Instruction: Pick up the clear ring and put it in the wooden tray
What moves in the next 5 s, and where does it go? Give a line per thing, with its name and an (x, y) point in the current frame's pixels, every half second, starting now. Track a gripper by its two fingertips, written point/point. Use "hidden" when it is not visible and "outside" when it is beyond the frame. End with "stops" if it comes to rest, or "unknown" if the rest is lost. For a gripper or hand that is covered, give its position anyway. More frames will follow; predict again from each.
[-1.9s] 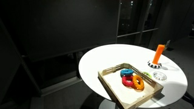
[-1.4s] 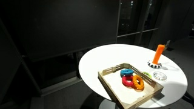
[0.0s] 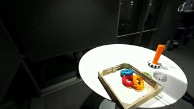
gripper: (185, 46)/(176, 49) (181, 51)/(172, 54) (181, 52)/(172, 56) (176, 60)/(166, 63) (175, 66)/(165, 69) (176, 70)/(165, 73) (175, 72)/(164, 75) (174, 72)/(163, 76) (172, 73)/(162, 76) (171, 74)/(163, 76) (168, 75)/(165, 76)

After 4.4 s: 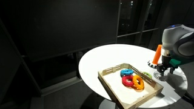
clear plastic ring: (160, 76) (162, 75) (160, 72) (158, 68) (154, 67) (153, 68) (150, 67) (142, 67) (134, 68) (131, 70) (130, 71)
gripper: (171, 74)/(162, 76) (168, 75)/(165, 76) (167, 73)/(164, 74) (163, 68)/(160, 68) (159, 67)/(156, 68) (159, 67)/(156, 68) (156, 67)/(153, 68) (148, 66)/(144, 67) (139, 67)/(136, 68) (135, 69)/(132, 70) (137, 67)/(129, 70)

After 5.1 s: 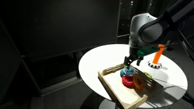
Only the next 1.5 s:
clear plastic ring: (129, 71) (129, 72) (129, 73) (128, 75)
gripper: (138, 66)/(128, 69) (138, 63)/(130, 66) (145, 60)/(138, 63) (153, 55)/(145, 58)

